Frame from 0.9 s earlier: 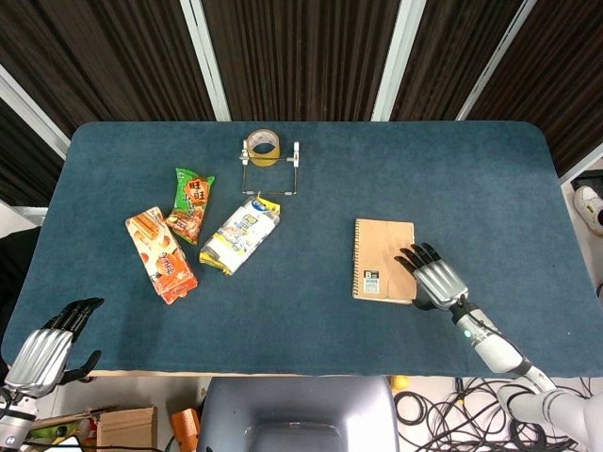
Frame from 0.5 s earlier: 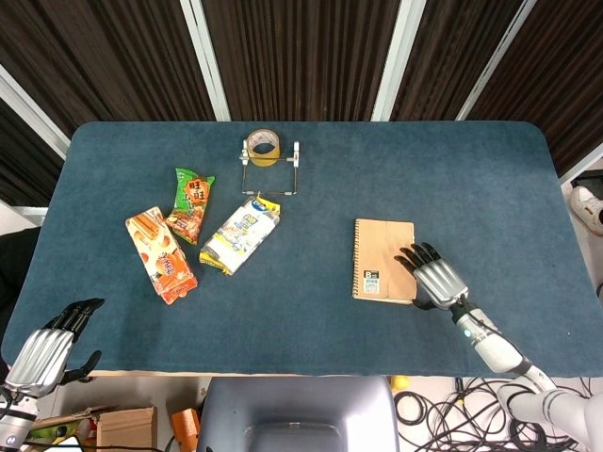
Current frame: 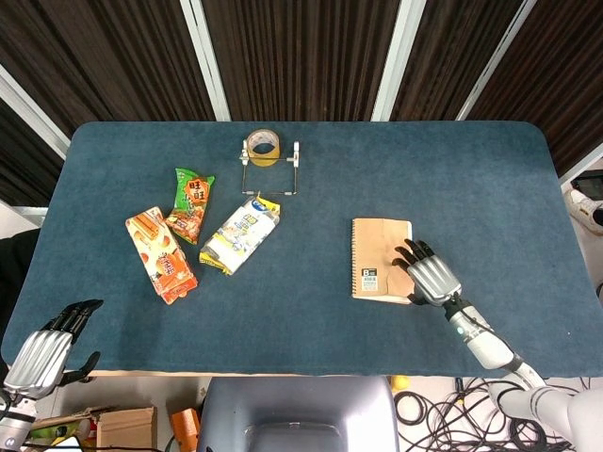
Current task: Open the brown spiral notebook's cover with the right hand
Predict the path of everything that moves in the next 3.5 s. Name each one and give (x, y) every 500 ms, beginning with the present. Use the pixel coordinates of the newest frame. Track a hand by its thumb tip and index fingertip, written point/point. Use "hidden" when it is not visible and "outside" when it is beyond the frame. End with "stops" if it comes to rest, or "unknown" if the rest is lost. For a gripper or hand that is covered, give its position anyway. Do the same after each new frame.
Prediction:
brown spiral notebook: (383, 260) (378, 254) (373, 248) (370, 247) (363, 246) (355, 247) (346, 248) (346, 248)
right robot hand: (408, 296)/(392, 263) (402, 287)/(389, 260) (391, 277)/(380, 253) (372, 269)/(359, 244) (344, 262)/(331, 236) (316, 251)/(303, 219) (327, 252)/(313, 207) (388, 289)/(381, 239)

